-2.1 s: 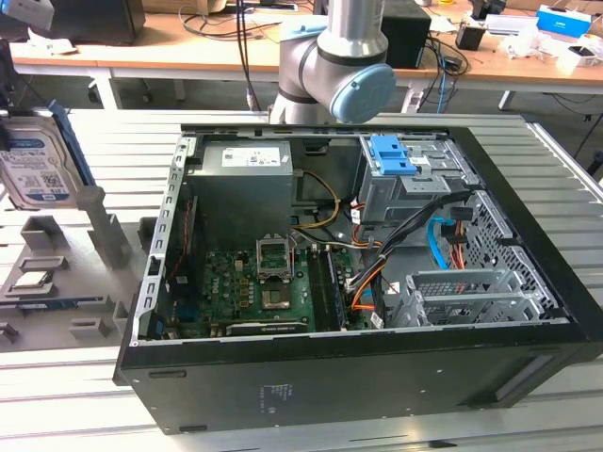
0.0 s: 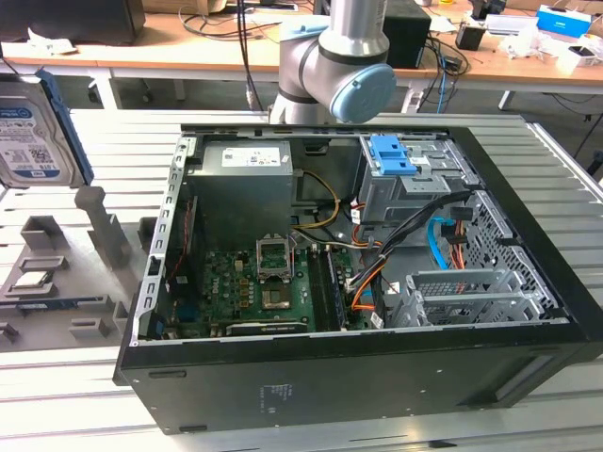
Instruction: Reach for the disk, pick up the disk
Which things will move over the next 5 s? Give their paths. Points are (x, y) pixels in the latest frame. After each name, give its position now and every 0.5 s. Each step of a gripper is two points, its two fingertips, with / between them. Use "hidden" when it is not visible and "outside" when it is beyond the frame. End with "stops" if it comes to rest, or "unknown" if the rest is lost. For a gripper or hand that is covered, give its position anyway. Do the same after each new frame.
hard disk in blue caddy: (30, 131) (26, 123) (23, 115) (20, 107) (18, 100) (15, 92) (12, 85) (9, 78) (5, 70) (2, 61) (1, 57)

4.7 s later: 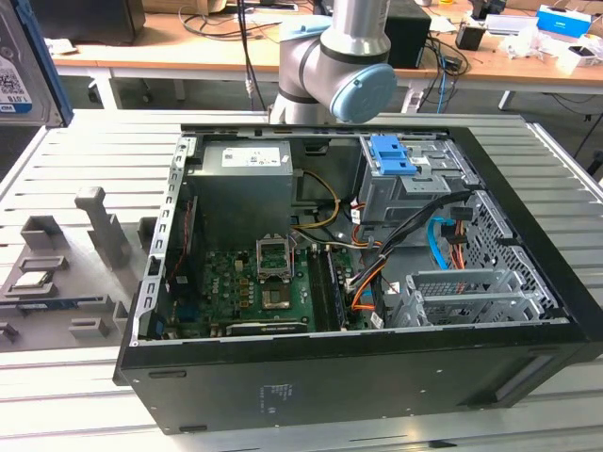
hard disk in blue caddy: (1, 57) (1, 56) (0, 55) (3, 54) (10, 54) (19, 54) (27, 55) (39, 55) (56, 56) (71, 56) (85, 56)
black robot gripper: outside outside outside outside outside outside outside outside (7, 27)/(18, 22) (24, 28)/(35, 22) (41, 28)/(51, 23)

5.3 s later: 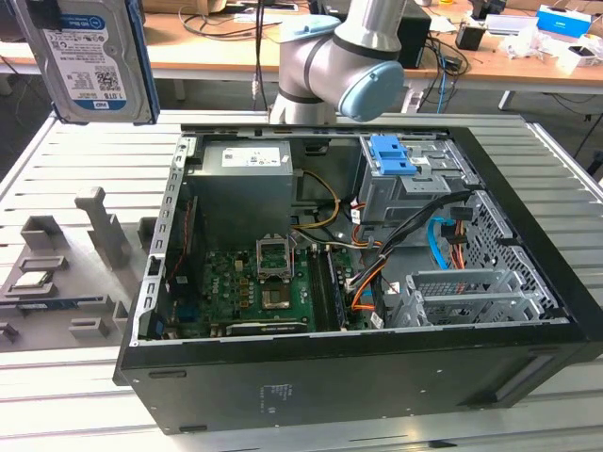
hard disk in blue caddy: (93, 56) (107, 56) (123, 57) (140, 57) (164, 57) (180, 57) (195, 57) (208, 58) (222, 58) (237, 58) (263, 59)
black robot gripper: (49, 28)/(58, 23) (66, 29)/(75, 23) (84, 30)/(92, 24) (104, 30)/(111, 24) (131, 31)/(137, 26) (148, 32)/(154, 26) (165, 32)/(170, 26) (180, 33)/(184, 27) (195, 33)/(199, 28) (212, 34)/(215, 28) (242, 35)/(244, 29)

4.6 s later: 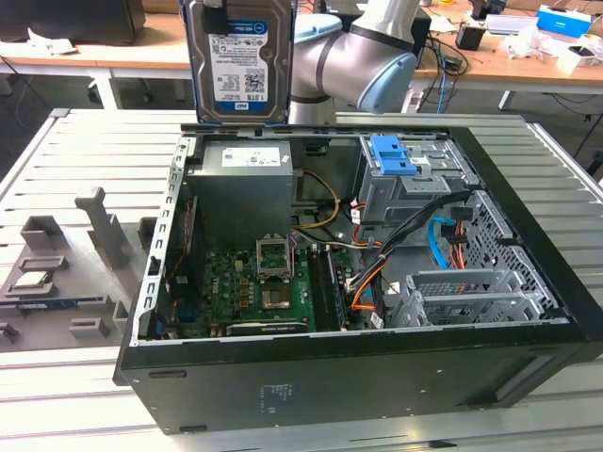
hard disk in blue caddy: (240, 58) (269, 59) (287, 59) (303, 60) (321, 60) (326, 61) (326, 62) (327, 64) stops
black robot gripper: (216, 34)/(219, 28) (248, 35)/(250, 29) (267, 35)/(269, 30) (285, 36)/(286, 30) (306, 37)/(306, 31) (311, 38)/(310, 32) (311, 39)/(311, 33) (312, 41)/(311, 34) (313, 42)/(312, 36) stops

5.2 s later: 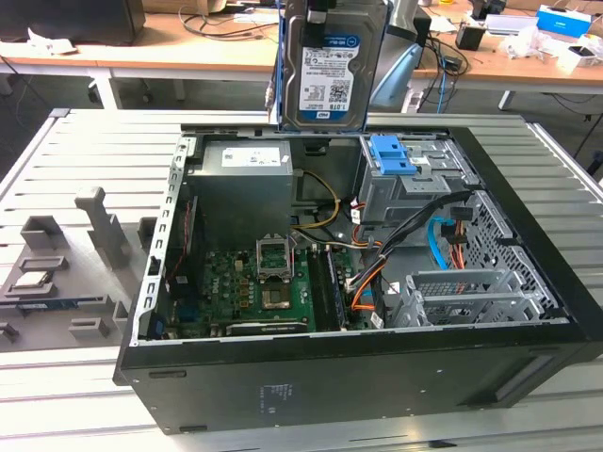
hard disk in blue caddy: (329, 69) (330, 72) (331, 74) (332, 77) (333, 80) (334, 83) (334, 87) (335, 90) (337, 93) (338, 97) (339, 100)
black robot gripper: (314, 46)/(313, 40) (314, 49)/(313, 42) (315, 52)/(314, 45) (315, 55)/(314, 48) (316, 58)/(315, 51) (316, 62)/(316, 54) (317, 65)/(316, 58) (318, 69)/(317, 61) (319, 72)/(318, 65) (320, 76)/(319, 68) (321, 79)/(320, 71)

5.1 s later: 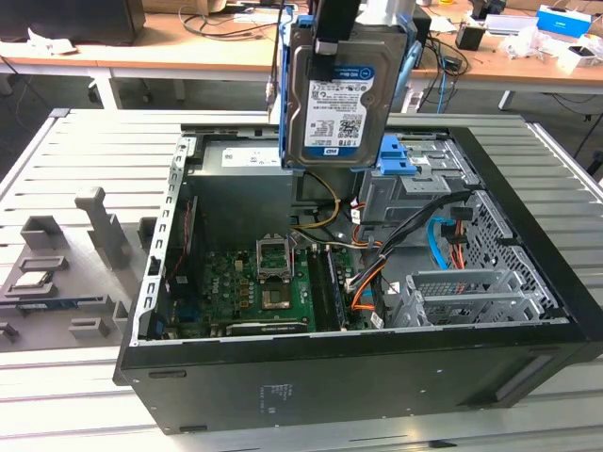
hard disk in blue caddy: (339, 101) (341, 106) (342, 111) (343, 116) (345, 121) (347, 127) (349, 133) (351, 139) (355, 153) (358, 160) (360, 166)
black robot gripper: (321, 80)/(320, 72) (322, 85)/(322, 76) (324, 90)/(323, 81) (325, 95)/(324, 86) (326, 100)/(325, 90) (328, 106)/(326, 96) (329, 112)/(328, 102) (331, 119)/(329, 108) (334, 132)/(333, 121) (337, 140)/(335, 128) (338, 146)/(336, 134)

